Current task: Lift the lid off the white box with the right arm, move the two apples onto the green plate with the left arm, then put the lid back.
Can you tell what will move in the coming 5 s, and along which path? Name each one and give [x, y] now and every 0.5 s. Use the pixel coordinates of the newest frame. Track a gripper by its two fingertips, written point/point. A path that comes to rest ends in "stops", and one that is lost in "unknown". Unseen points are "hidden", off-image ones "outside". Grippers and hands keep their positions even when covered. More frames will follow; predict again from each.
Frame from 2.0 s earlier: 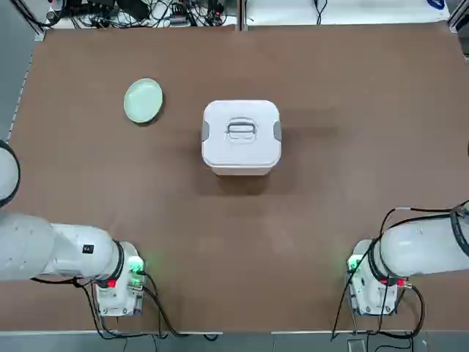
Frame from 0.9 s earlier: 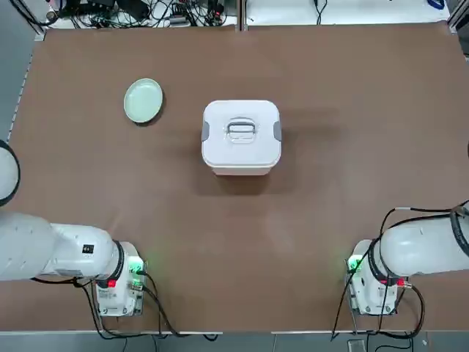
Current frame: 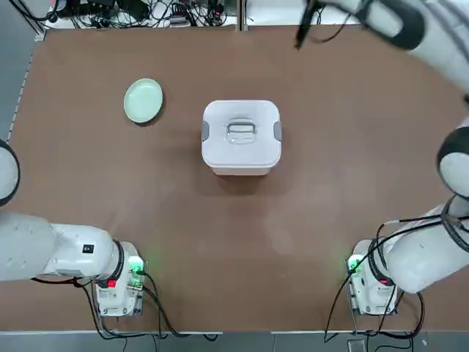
white lid with handle: [241, 133] [241, 133] [241, 133] [241, 133] [241, 133] [241, 133] [241, 133] [246, 120] [261, 103] [291, 79] [312, 69]
right gripper: [297, 49]/[301, 44] [241, 109]/[243, 103] [242, 117]/[243, 110] [242, 124]/[243, 116] [243, 132]/[243, 123] [242, 131]/[243, 124] [242, 130]/[243, 125] [246, 118]/[248, 113] [262, 101]/[263, 96] [294, 75]/[296, 71] [315, 64]/[318, 60]

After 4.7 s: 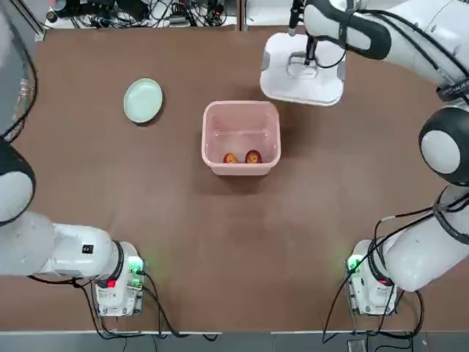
white lid with handle: [303, 70] [318, 68] [325, 69] [326, 71] [326, 72] [327, 73] [328, 73] [329, 74] [329, 74] [330, 74] [325, 78]
dark red apple: [253, 158] [253, 158] [253, 158] [253, 158] [253, 158] [253, 158] hidden hidden [247, 125] [202, 65] [158, 73]
left gripper: outside [215, 77]/[240, 73] [230, 105]/[252, 101] [241, 138]/[261, 136] [243, 152]/[263, 151] [245, 159]/[264, 158] [245, 160]/[262, 160] [245, 158]/[262, 158] [239, 127]/[256, 125] [193, 68]/[211, 65] [150, 76]/[167, 72]
right gripper: [306, 65]/[309, 61] [321, 63]/[324, 59] [328, 64]/[330, 59] [328, 66]/[330, 61] [329, 67]/[331, 63] [329, 68]/[332, 64] [331, 68]/[333, 64] [331, 69]/[333, 65] [331, 69]/[333, 65] [332, 69]/[334, 65] [328, 72]/[330, 68]

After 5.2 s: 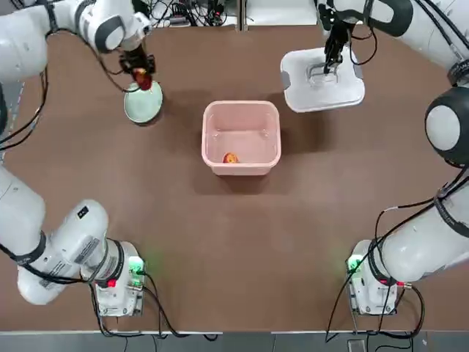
dark red apple: [143, 79] [137, 95] [137, 97] [137, 95] [137, 95] [137, 95] [137, 95] hidden hidden hidden hidden
left gripper: [135, 81]/[152, 78] [130, 98]/[145, 94] [130, 95]/[148, 91] [144, 82]/[164, 81] [191, 95]/[212, 93] [223, 124]/[245, 123] [224, 145]/[246, 145] [222, 154]/[242, 154] [222, 158]/[240, 158] stops

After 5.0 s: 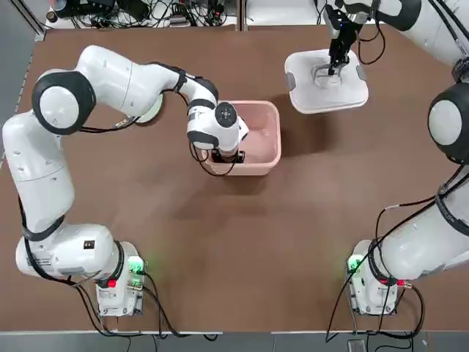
white lid with handle: [326, 81] [326, 81] [309, 88] [291, 95] [275, 105] [259, 117] [246, 127] [240, 131] stops
red-yellow apple: hidden [228, 129] [196, 110] [165, 90] [152, 86] [150, 93] [149, 99] stops
left gripper: [221, 159]/[237, 160] [220, 131]/[237, 130] [189, 112]/[205, 110] [158, 93]/[173, 91] [144, 89]/[160, 87] [141, 96]/[160, 93] [138, 95]/[158, 92] [123, 68]/[145, 68] [96, 48]/[119, 51] [81, 35]/[104, 41] [86, 24]/[111, 31]
right gripper: [330, 76]/[332, 71] [330, 76]/[332, 71] [312, 82]/[315, 78] [295, 89]/[297, 85] [279, 99]/[281, 95] [263, 112]/[265, 108] [250, 122]/[251, 118] [245, 129]/[246, 125] [245, 128]/[246, 124] [245, 129]/[247, 125] [243, 132]/[245, 128]

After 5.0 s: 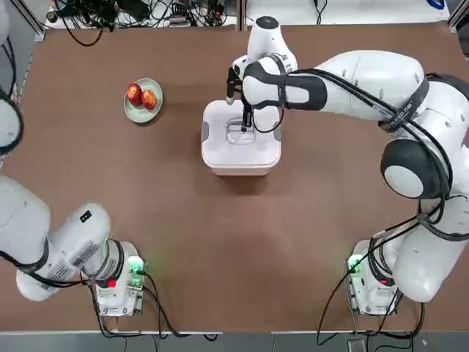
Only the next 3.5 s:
right gripper: [243, 132]/[245, 128] [243, 134]/[245, 125] [243, 131]/[245, 121] [265, 88]/[270, 79] [331, 37]/[337, 31] [385, 18]/[408, 7] [392, 5]/[420, 1] [386, 19]/[413, 16]

